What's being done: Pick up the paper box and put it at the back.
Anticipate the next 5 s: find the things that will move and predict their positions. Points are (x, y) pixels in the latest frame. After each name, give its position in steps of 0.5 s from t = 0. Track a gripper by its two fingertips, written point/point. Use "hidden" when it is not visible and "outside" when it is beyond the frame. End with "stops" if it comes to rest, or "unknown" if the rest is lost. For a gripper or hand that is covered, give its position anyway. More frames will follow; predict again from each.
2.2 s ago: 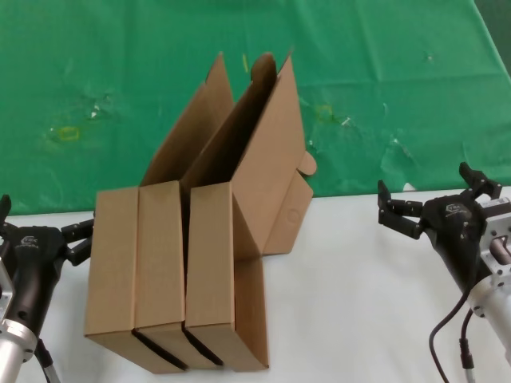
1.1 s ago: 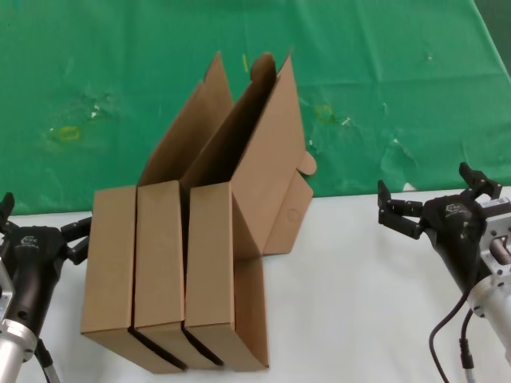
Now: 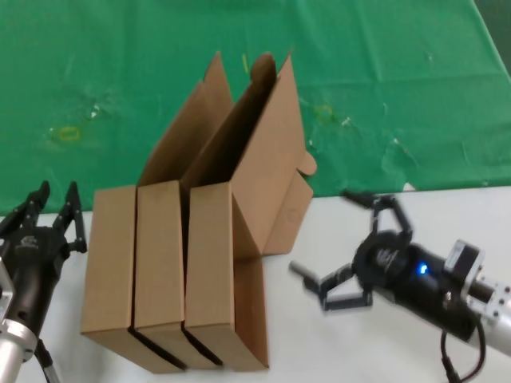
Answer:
brown cardboard box with open lid: (244, 219) (244, 219) (244, 219) (244, 219) (244, 219) (244, 219) (241, 216) (273, 177) (330, 116) (392, 73) (455, 35)
robot's left gripper: (38, 189)/(66, 188) (47, 187)/(58, 187) stops
robot's right gripper: (293, 264)/(342, 194) (250, 369)/(271, 269) outside/(239, 294) outside/(239, 288) (229, 376)/(241, 289) (221, 361)/(228, 306) (219, 353)/(221, 330) (223, 354)/(224, 345) (281, 259)/(282, 252) (422, 113)/(424, 107) (454, 115)/(454, 110)

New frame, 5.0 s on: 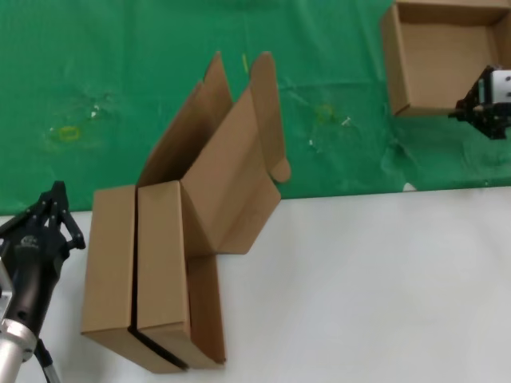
brown cardboard box with open lid: (455, 35) (438, 45) (442, 42) (442, 50) (439, 56) (428, 78) (423, 86) stops
robot's left gripper: (50, 187)/(56, 187) (50, 187)/(56, 187) (50, 187)/(56, 187) (50, 187)/(56, 187) (50, 187)/(56, 187) (50, 187)/(56, 187) (50, 187)/(56, 187) (47, 187)/(58, 187) (34, 189)/(70, 189) (17, 194)/(83, 193) (4, 199)/(92, 197)
robot's right gripper: (454, 115)/(454, 110) (440, 122)/(439, 118) (444, 120)/(444, 115) (443, 129)/(443, 124) (441, 131)/(441, 126) (441, 135)/(441, 122) (444, 147)/(442, 109) (447, 155)/(444, 98) (450, 160)/(446, 92) (422, 165)/(423, 97) (359, 178)/(375, 113)

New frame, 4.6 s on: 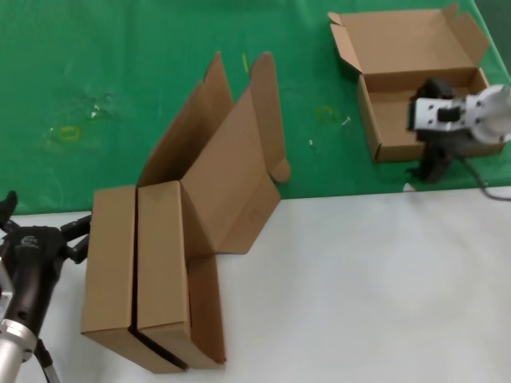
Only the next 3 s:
robot's left gripper: (14, 195)/(85, 193) (2, 200)/(93, 198) stops
robot's right gripper: (408, 168)/(412, 100) (349, 180)/(369, 116) (321, 185)/(360, 128) (326, 185)/(384, 141) (363, 184)/(438, 159) (383, 185)/(463, 167) (383, 185)/(463, 167)

